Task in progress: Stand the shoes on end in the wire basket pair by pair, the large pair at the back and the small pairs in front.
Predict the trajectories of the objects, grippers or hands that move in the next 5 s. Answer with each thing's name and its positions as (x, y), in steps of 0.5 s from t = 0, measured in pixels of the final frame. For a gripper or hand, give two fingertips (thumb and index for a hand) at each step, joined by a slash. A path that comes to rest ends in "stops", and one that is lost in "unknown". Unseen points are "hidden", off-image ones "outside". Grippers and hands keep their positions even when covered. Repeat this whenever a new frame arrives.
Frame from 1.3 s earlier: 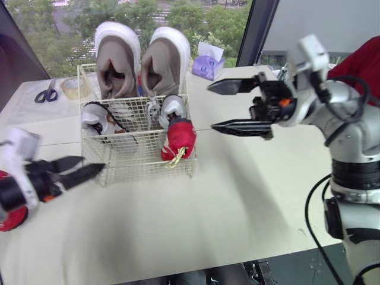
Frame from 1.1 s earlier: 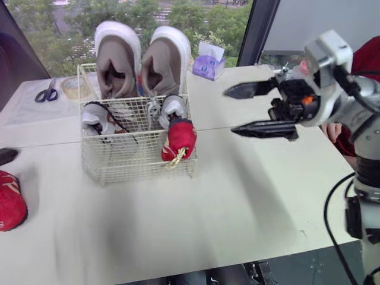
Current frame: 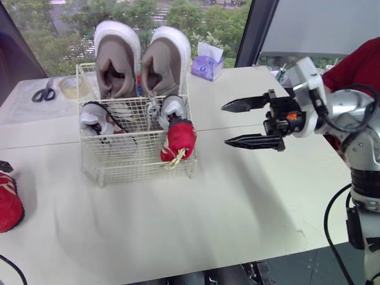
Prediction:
small red shoe with yellow laces: (1, 201) (1, 198) (4, 196) (5, 194) (5, 193) (4, 194) (6, 187) (12, 103) (64, 73) (110, 111) (117, 132)
left gripper: (0, 159)/(13, 170) (0, 151)/(8, 160) outside (0, 158)/(20, 170) outside (0, 172)/(20, 189) (0, 170)/(25, 183) (7, 102)/(32, 104) (47, 84)/(93, 79) (96, 115)/(130, 114) (100, 124)/(136, 126)
right gripper: (221, 109)/(224, 141) (226, 110)/(226, 141) (224, 118)/(224, 148) (224, 141)/(234, 179) (223, 150)/(236, 191) (216, 150)/(227, 188) (213, 147)/(221, 184) (211, 145)/(219, 178) (210, 144)/(218, 172) (216, 146)/(222, 172) (216, 146)/(221, 171)
human hand: outside (337, 153)/(348, 160) outside outside outside (306, 115)/(309, 124) (308, 118)/(311, 126) (316, 118)/(316, 122) (358, 98)/(348, 89) (376, 63)/(379, 48) (357, 46)/(372, 34)

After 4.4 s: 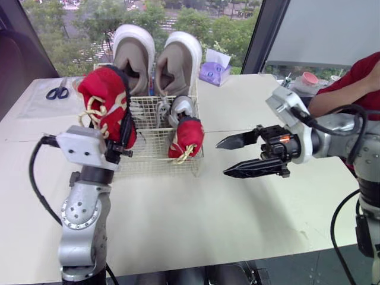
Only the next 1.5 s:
small red shoe with yellow laces: (109, 107) (116, 128) (122, 144) (125, 143)
left gripper: (96, 113)/(129, 111) (100, 122)/(135, 124) (102, 134)/(138, 139) (101, 152)/(134, 159)
human hand: (379, 66)/(379, 51) (361, 49)/(374, 37) (349, 35)/(371, 25) (363, 33)/(379, 27)

